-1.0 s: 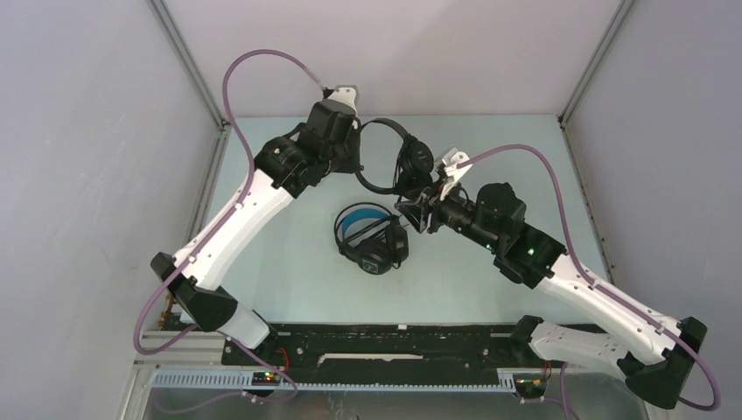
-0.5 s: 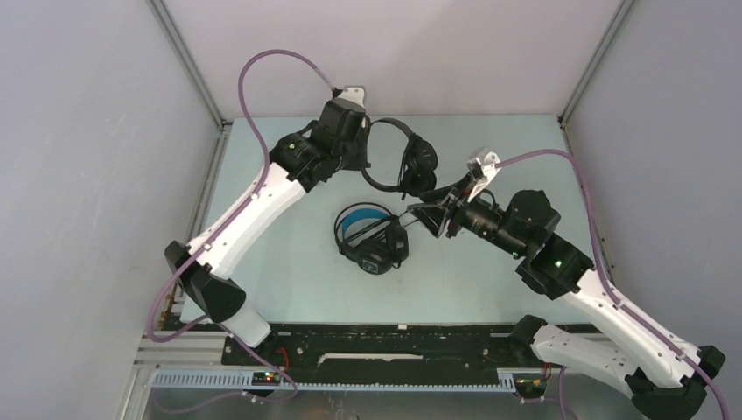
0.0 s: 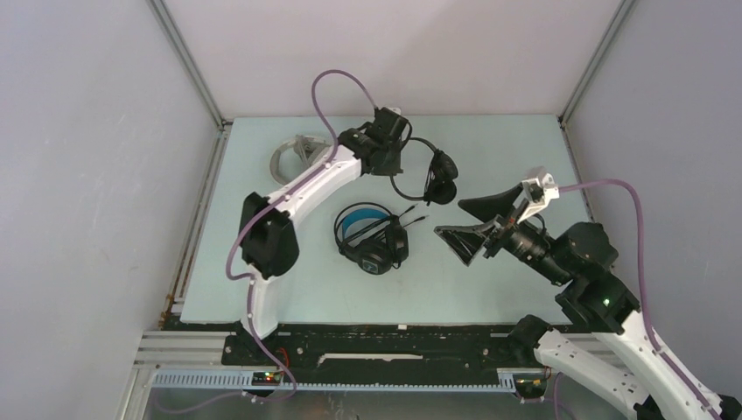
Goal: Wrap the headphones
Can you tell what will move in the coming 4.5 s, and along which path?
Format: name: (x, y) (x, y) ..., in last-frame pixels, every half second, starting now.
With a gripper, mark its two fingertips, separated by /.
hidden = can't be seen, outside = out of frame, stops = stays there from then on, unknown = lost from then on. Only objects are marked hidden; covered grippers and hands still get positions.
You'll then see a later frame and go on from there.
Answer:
small black headphones: (427, 172) (401, 158) (388, 157) (388, 160) stops
robot's left gripper: (392, 171)/(392, 171) (364, 162)/(364, 162) (359, 169)/(359, 169) (357, 172)/(358, 171) (358, 170)/(361, 169) (356, 171)/(362, 169) (354, 154)/(369, 148) (323, 118)/(356, 113) (300, 163)/(331, 166) (290, 175)/(321, 181)
robot's right gripper: (434, 224)/(456, 201) (438, 229)/(461, 208) (431, 227)/(455, 208) (430, 225)/(454, 207) (432, 221)/(456, 204) (431, 220)/(455, 204) (427, 223)/(451, 209) (441, 207)/(470, 200) (460, 208)/(491, 203) (474, 207)/(505, 205)

